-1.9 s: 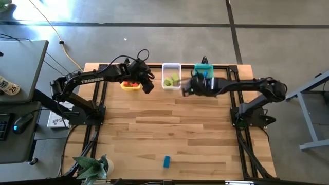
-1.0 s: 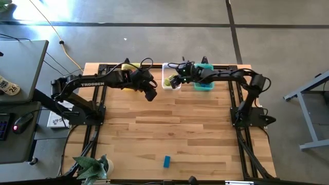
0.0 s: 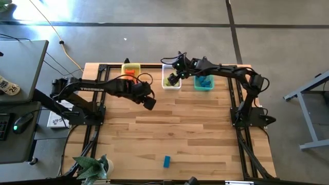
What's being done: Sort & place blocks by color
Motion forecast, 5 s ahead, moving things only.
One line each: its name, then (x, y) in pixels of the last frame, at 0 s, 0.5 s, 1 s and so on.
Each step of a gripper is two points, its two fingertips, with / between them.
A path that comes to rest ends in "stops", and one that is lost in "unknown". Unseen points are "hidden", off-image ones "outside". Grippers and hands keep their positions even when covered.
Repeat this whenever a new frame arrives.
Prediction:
robot's left gripper: (146, 100)/(151, 103) (140, 109)/(145, 113) (137, 108)/(141, 112) (137, 108)/(141, 112) (137, 108)/(142, 112) (137, 108)/(142, 112) (138, 108)/(142, 112) (138, 108)/(142, 112) (138, 106)/(142, 110) (138, 100)/(142, 105) (137, 94)/(141, 99)
robot's right gripper: (170, 78)/(176, 74) (172, 92)/(177, 86) (175, 122)/(177, 113) (173, 143)/(168, 133) (175, 159)/(166, 153) (172, 164)/(164, 159) (171, 163)/(162, 159) (169, 161)/(166, 158) (171, 144)/(170, 140) (176, 117)/(176, 113) (187, 85)/(188, 81)

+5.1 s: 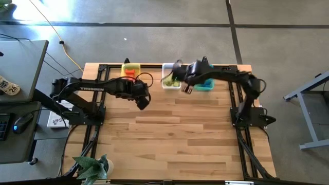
robot's left gripper: (138, 93)/(142, 97) (149, 88)/(153, 93) (158, 84)/(161, 88) (160, 85)/(162, 89) (149, 90)/(149, 95) (136, 98)/(135, 102) (130, 100)/(128, 105) (129, 99)/(129, 104) (129, 98)/(129, 102) (128, 94)/(129, 99) (127, 93)/(129, 98)
robot's right gripper: (190, 80)/(192, 76) (198, 76)/(201, 74) (203, 79)/(206, 77) (199, 81)/(206, 77) (190, 73)/(196, 70) (179, 80)/(183, 76) (174, 88)/(176, 82) (199, 86)/(200, 77) (211, 96)/(210, 87) (209, 107)/(207, 99) (205, 108)/(205, 101)

